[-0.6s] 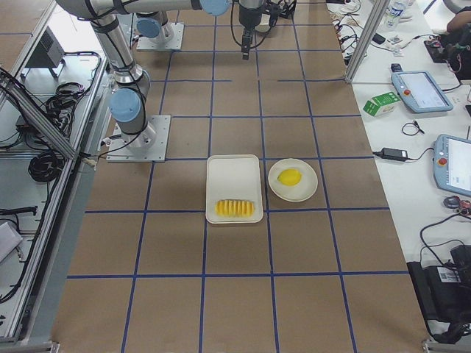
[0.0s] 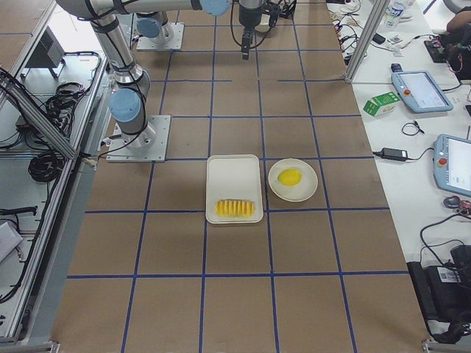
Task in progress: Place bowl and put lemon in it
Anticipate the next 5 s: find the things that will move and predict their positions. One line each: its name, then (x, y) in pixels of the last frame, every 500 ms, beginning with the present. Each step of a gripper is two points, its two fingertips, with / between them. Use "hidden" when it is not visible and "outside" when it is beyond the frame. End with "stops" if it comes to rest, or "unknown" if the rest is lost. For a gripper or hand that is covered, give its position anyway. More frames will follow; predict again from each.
yellow lemon: (289, 177) (289, 177) (289, 177) (289, 177) (289, 177) (289, 177) (289, 177) (289, 177) (289, 177) (288, 169) (285, 149)
white bowl: (263, 24) hidden hidden hidden hidden hidden (264, 23) (264, 28) (265, 34) (265, 37) hidden
right gripper (near arm): (245, 60)/(245, 56) (249, 69)/(249, 64) (254, 79)/(254, 73) (263, 99)/(263, 93) (273, 124)/(274, 117) (284, 150)/(284, 141) (293, 172)/(293, 162) (293, 177)/(293, 166) (293, 181)/(293, 170) (292, 176)/(292, 165) (288, 154)/(288, 144)
left gripper (far arm): outside outside outside outside outside outside (263, 20)/(263, 17) (264, 25)/(264, 22) (265, 30)/(265, 27) (265, 38)/(265, 35) (262, 51)/(262, 48)

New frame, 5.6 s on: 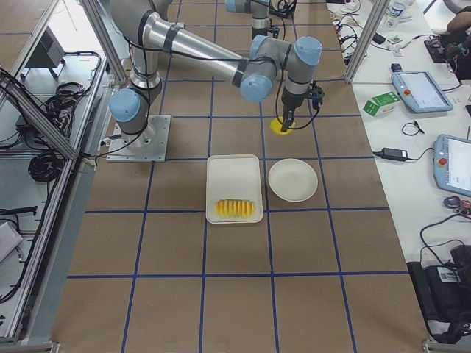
yellow lemon: (282, 126) (275, 98) (268, 70) (264, 65) (261, 67) (258, 68) (257, 70) stops
right gripper (near arm): (284, 131)/(284, 121) (277, 103)/(277, 94) (269, 75)/(269, 66) (265, 70)/(265, 61) (262, 71)/(262, 63) (259, 72)/(259, 64) (258, 74)/(258, 66) (258, 75)/(258, 67) (260, 73)/(260, 65) (259, 71)/(259, 63) (251, 68)/(251, 62)

